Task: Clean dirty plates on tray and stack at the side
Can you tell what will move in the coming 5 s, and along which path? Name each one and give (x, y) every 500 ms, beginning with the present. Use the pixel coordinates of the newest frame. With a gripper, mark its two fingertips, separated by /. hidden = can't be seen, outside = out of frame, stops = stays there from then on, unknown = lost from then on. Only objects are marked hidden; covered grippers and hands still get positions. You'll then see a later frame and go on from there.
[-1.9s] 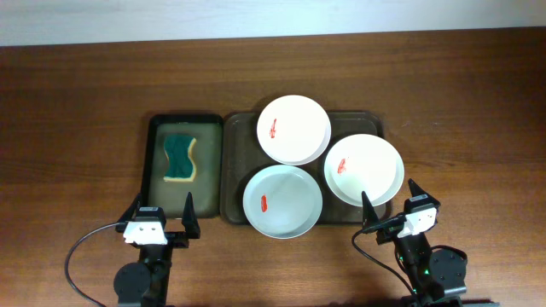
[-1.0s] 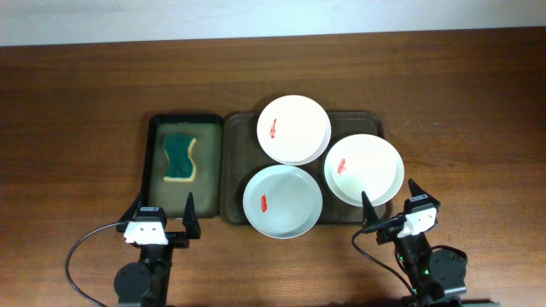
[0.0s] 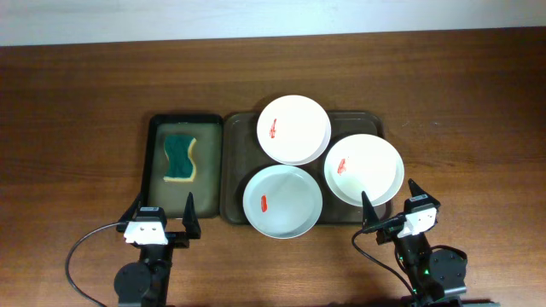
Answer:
green and yellow sponge: (180, 158) (180, 158) (180, 158) (180, 158) (180, 158) (180, 158) (180, 158) (180, 158) (179, 155) (170, 134) (161, 113)
pale blue plate: (282, 201) (282, 201) (282, 201) (282, 201) (282, 201) (283, 201) (284, 202) (284, 202) (283, 201) (276, 194) (270, 187)
robot's left gripper: (140, 197)/(186, 194) (141, 197)/(187, 194) (114, 154)/(172, 151) (156, 146)/(172, 143) (148, 148)/(173, 145) (148, 148)/(173, 145) (146, 140)/(181, 134) (159, 154)/(184, 149) (167, 162)/(184, 158) (174, 156)/(174, 156) (150, 115)/(150, 115)
robot's right gripper: (365, 192)/(407, 181) (364, 193)/(407, 181) (390, 172)/(442, 161) (345, 167)/(359, 166) (321, 200)/(333, 199) (321, 201)/(325, 201) (321, 200)/(321, 200) (321, 201)/(321, 201) (321, 200)/(321, 200) (319, 201)/(319, 201) (307, 181)/(307, 181)

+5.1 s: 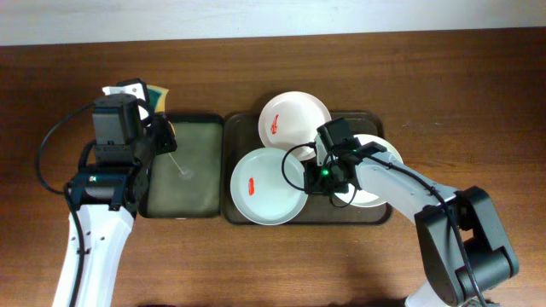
green and yellow sponge: (159, 109) (162, 118) (162, 119) (165, 112) (189, 136) (242, 142) (247, 146) (250, 154) (252, 163) (255, 173) (255, 173)
pale blue plate: (269, 186) (255, 201) (274, 185) (275, 182) (275, 182) (275, 182) (275, 182) (275, 182) (274, 182) stops
pale pink plate: (295, 126) (295, 126) (299, 119) (299, 116) stops
robot's left gripper: (151, 119)/(151, 119) (157, 128)/(157, 128) (157, 128)/(157, 128) (158, 117)/(158, 117) (187, 137)/(187, 137) (240, 140)/(240, 140) (245, 143)/(245, 143) (251, 148)/(251, 148) (250, 157)/(250, 157) (254, 172)/(254, 172) (253, 172)/(253, 172)
robot's right gripper: (306, 187)/(306, 187) (293, 204)/(293, 204) (310, 183)/(311, 183) (296, 153)/(319, 150) (308, 173)/(318, 170) (307, 173)/(314, 171) (308, 169)/(315, 168) (310, 175)/(315, 175) (309, 174)/(314, 174) (304, 176)/(308, 175) (305, 178)/(308, 178)

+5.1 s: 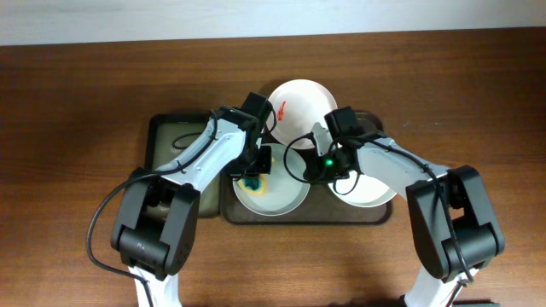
green and yellow sponge: (255, 173) (257, 176) (265, 175) (266, 169) (233, 142) (201, 165) (179, 181) stops
pale blue plate: (271, 179) (271, 179) (276, 178) (278, 179) (274, 186) (274, 186) (275, 188) (265, 181) (212, 130) (191, 103) (254, 88)
robot's left gripper: (253, 172)/(253, 172) (253, 174)/(253, 174) (258, 172)/(258, 172) (282, 175)/(282, 175) (231, 143)/(231, 143) (165, 177)/(165, 177) (133, 141)/(178, 128) (108, 129)/(159, 113) stops
robot's right gripper: (305, 177)/(305, 177) (305, 177)/(305, 177) (308, 176)/(308, 176) (311, 176)/(311, 176) (306, 178)/(307, 178) (306, 179)/(306, 179) (305, 181)/(307, 181) (309, 171)/(309, 171) (241, 124)/(241, 124) (229, 80)/(230, 80) (234, 98)/(234, 98)

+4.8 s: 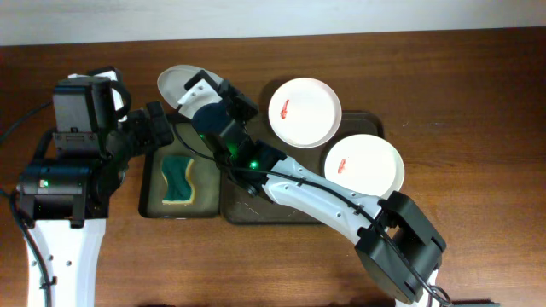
pale blue plate: (193, 92) (346, 82) (422, 115) (436, 153) stops
pale pink plate: (305, 113) (305, 113) (305, 113) (305, 113) (302, 118) (289, 143) (281, 159) stops
robot's left gripper: (108, 129)/(160, 113) (108, 129)/(160, 113) (108, 130)/(160, 113) (108, 130)/(160, 114) (108, 130)/(160, 114) (108, 130)/(160, 114) (108, 130)/(160, 114) (108, 130)/(160, 114) (108, 130)/(160, 114) (142, 163)/(185, 152) (157, 181)/(191, 174)
robot's right gripper: (227, 83)/(227, 83) (333, 87)/(333, 87) (494, 154)/(494, 154) (441, 144)/(460, 157) (325, 117)/(343, 115) (321, 136)/(321, 136) (304, 130)/(334, 128) (307, 146)/(317, 145) (314, 153)/(314, 153) (306, 154)/(313, 153) (306, 154)/(313, 153)

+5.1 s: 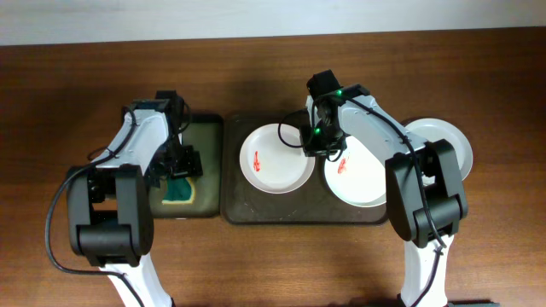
green and yellow sponge: (177, 180) (177, 182) (178, 177) (179, 177) (179, 178) (172, 149) (165, 119) (167, 114) (173, 125) (173, 129) (173, 130)
robot's left gripper: (160, 185)/(191, 179) (164, 181)/(189, 175) (169, 167)/(187, 163) (164, 171)/(189, 166) (166, 184)/(192, 178) (171, 185)/(189, 181) (155, 108)/(155, 108) (161, 121)/(161, 121) (167, 129)/(167, 129) (167, 133)/(167, 133) (167, 134)/(167, 134)
robot's right gripper: (306, 154)/(313, 153) (306, 154)/(314, 154) (304, 154)/(316, 154) (303, 155)/(317, 154) (303, 155)/(317, 154) (303, 155)/(317, 154) (297, 156)/(324, 154) (321, 124)/(322, 124) (322, 134)/(334, 135) (311, 152)/(317, 152) (312, 155)/(316, 155)

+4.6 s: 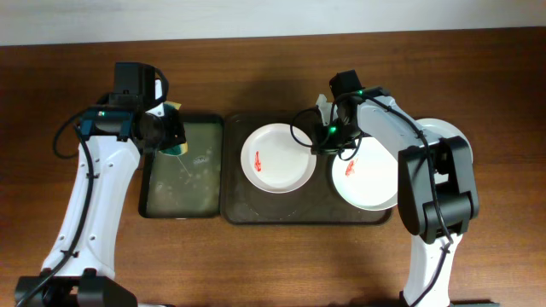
green and yellow sponge: (173, 130) (173, 130) (173, 130) (173, 120) (212, 126) (239, 136) (255, 149) (252, 154) (250, 159) (254, 147) (256, 137)
robot's left gripper: (167, 134)/(167, 134) (167, 134)/(167, 134) (167, 134)/(167, 134) (167, 125)/(167, 125) (193, 129)/(193, 129) (251, 138)/(251, 138) (252, 150)/(252, 150) (250, 151)/(250, 151) (246, 157)/(246, 157) (250, 146)/(250, 146) (250, 133)/(250, 133)
robot's right gripper: (312, 152)/(316, 152) (313, 155)/(313, 155) (307, 156)/(308, 156) (307, 157)/(307, 157) (307, 157)/(307, 157) (307, 159)/(307, 159) (300, 157)/(308, 157) (305, 157)/(305, 157) stops

